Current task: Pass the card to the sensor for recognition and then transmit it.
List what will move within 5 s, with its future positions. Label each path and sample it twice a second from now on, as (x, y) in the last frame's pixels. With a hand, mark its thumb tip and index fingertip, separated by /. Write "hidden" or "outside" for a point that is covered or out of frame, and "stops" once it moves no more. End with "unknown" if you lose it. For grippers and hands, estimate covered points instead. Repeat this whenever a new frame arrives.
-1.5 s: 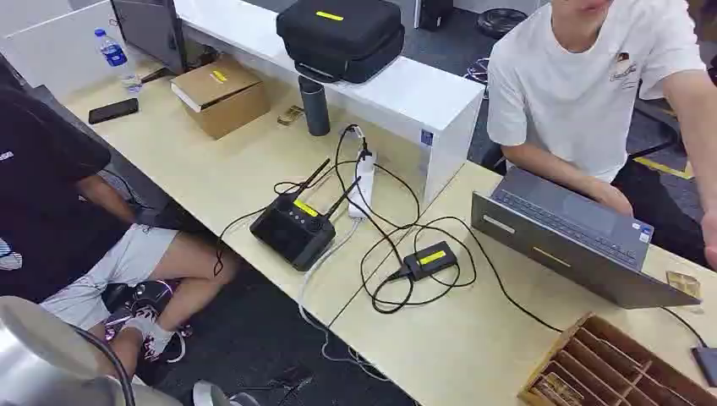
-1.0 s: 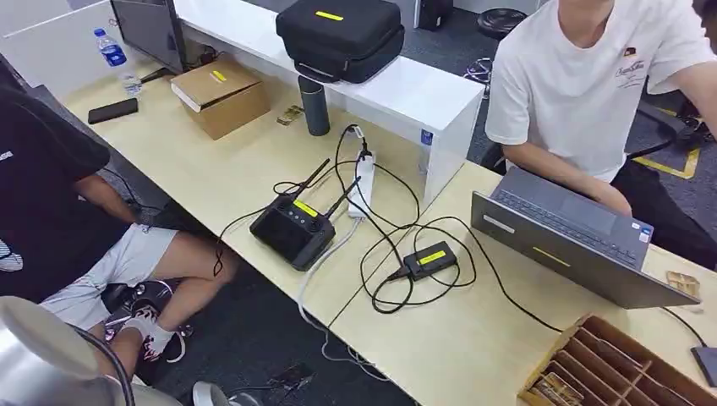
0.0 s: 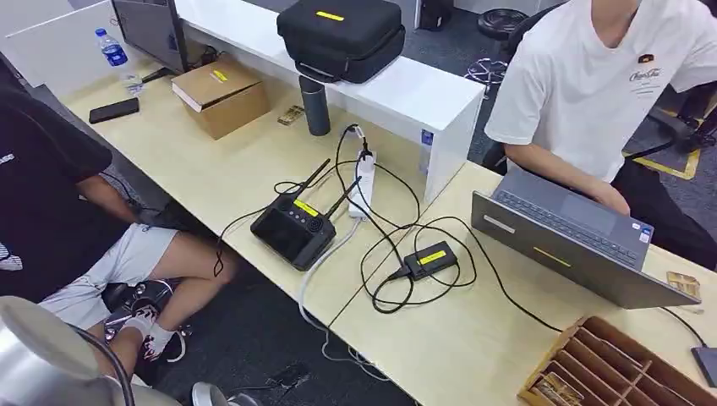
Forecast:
white handheld controller: hidden hidden hidden hidden hidden hidden hidden (16, 227) (20, 206) (2, 287) hidden
left hand of person in white: (624, 204)/(626, 216) (660, 167)/(663, 181) (696, 130)/(700, 145) (654, 112)/(661, 121) (654, 102)/(662, 113) (659, 95)/(667, 105) (654, 110)/(664, 118) (633, 192)/(631, 204) stops
right hand of person in white: outside outside (617, 139)/(602, 157) (605, 131)/(587, 165) (590, 144)/(563, 164) (576, 162)/(563, 154) (563, 140)/(550, 148) (689, 149)/(708, 169) (688, 183)/(714, 216) (695, 163)/(715, 186) (683, 224)/(694, 239)
hand of person in black: outside outside outside outside outside outside outside (13, 204)/(29, 233) (3, 186)/(40, 209) outside outside

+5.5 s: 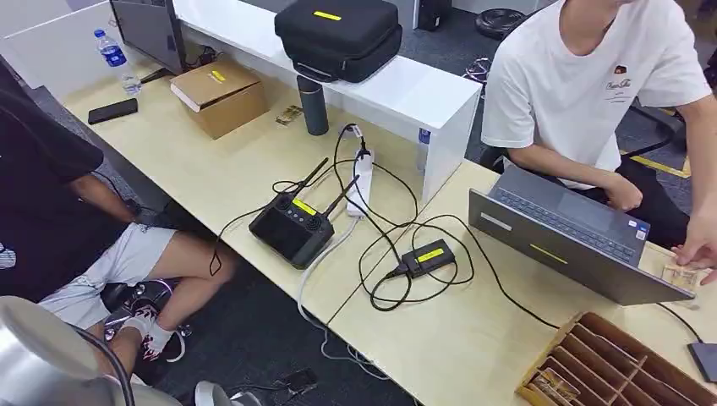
robot hand: outside outside outside outside outside outside outside (679, 404)/(688, 350) (661, 404)/(670, 337) (662, 404)/(671, 340) outside
left hand of person in white: (637, 195)/(634, 207) (639, 195)/(634, 207) (639, 195)/(634, 207) (639, 195)/(635, 208) (640, 195)/(635, 208) (639, 194)/(634, 208) (639, 136)/(637, 148) outside outside (639, 162)/(636, 174) (633, 168)/(628, 181)
right hand of person in white: (674, 249)/(679, 264) (686, 251)/(683, 268) (662, 276)/(697, 307) (657, 251)/(687, 279) (653, 226)/(677, 250) (564, 169)/(567, 187) (551, 142)/(538, 158) (564, 124)/(555, 145) (576, 112)/(579, 135) (565, 126)/(556, 150) (528, 129)/(516, 145)

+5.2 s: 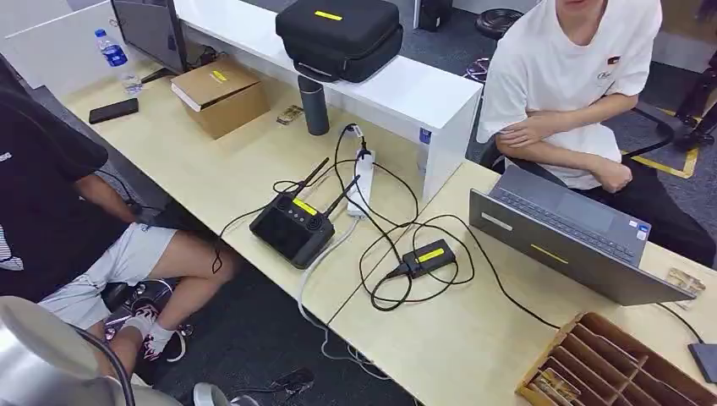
robot hand: outside outside outside outside (630, 396)/(711, 331) (636, 391)/(715, 339) (643, 393)/(715, 363) (656, 395)/(709, 369) outside outside (639, 403)/(695, 376)
left hand of person in white: (629, 172)/(623, 186) (624, 176)/(620, 194) (620, 181)/(618, 203) (619, 185)/(618, 208) stops
right hand of person in white: (507, 127)/(499, 137) (545, 150)/(542, 164) (583, 174)/(586, 191) (607, 189)/(614, 208) stops

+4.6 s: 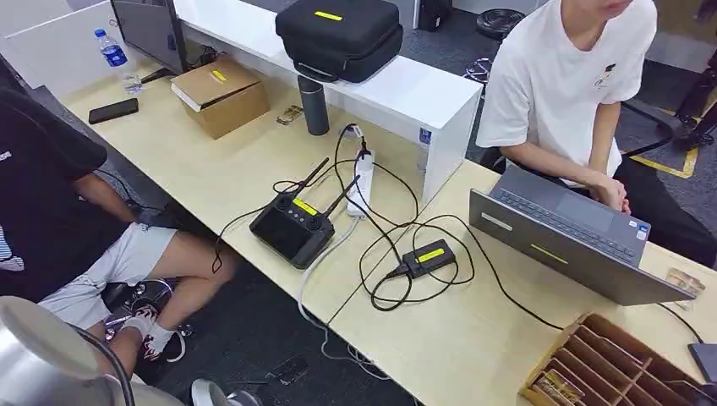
white handheld controller: hidden hidden hidden (69, 188) (73, 201) (33, 259) hidden hidden hidden hidden hidden
left hand of person in white: (622, 187)/(621, 210) (622, 187)/(621, 210) (627, 194)/(634, 212) (630, 194)/(635, 213) (630, 194)/(633, 213) (629, 194)/(631, 213) (631, 195)/(635, 214) stops
right hand of person in white: (609, 191)/(618, 210) (609, 191)/(618, 210) (674, 179)/(668, 201) outside outside (704, 194)/(715, 213) (685, 245)/(706, 264) (669, 281)/(695, 297) (664, 278)/(690, 294) (661, 274)/(687, 293) (642, 255)/(672, 277)
hand of person in black: outside outside outside (62, 169)/(90, 188) (65, 182)/(93, 201) (28, 235)/(46, 251) outside outside outside outside outside

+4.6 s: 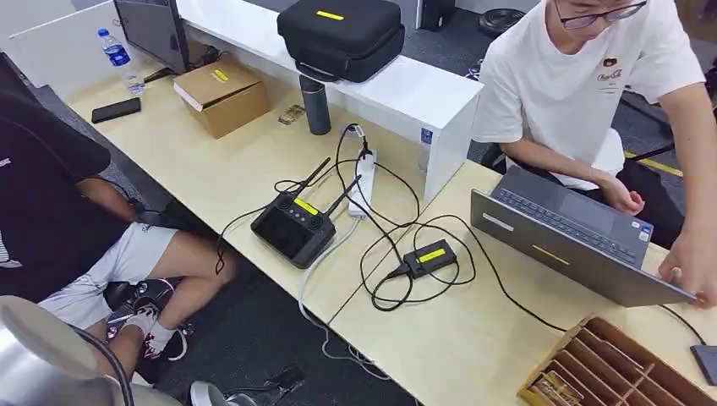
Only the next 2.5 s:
right hand of person in white: (661, 274)/(687, 293) (638, 250)/(669, 273) (615, 226)/(651, 253) (592, 202)/(633, 233) stops

